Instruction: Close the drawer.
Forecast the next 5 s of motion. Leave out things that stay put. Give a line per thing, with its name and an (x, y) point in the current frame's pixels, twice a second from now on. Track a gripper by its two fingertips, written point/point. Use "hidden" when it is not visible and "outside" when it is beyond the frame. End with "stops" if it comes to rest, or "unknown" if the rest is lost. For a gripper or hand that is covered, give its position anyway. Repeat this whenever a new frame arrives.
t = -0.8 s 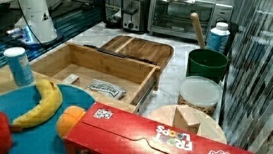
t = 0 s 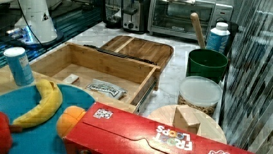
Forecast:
wooden drawer with black handle: (96, 77) (96, 77) (96, 77) (96, 77) (96, 78) (94, 79) (93, 80) (87, 86) (78, 94) (67, 105) (54, 117)
black robot gripper: outside outside (132, 11)/(134, 10) (140, 18)/(142, 17) (136, 29)/(138, 28) (128, 41)/(130, 40) (120, 53)/(123, 52) (114, 63)/(116, 61) (108, 70)/(111, 69) (102, 80)/(104, 78) (94, 92)/(97, 90)

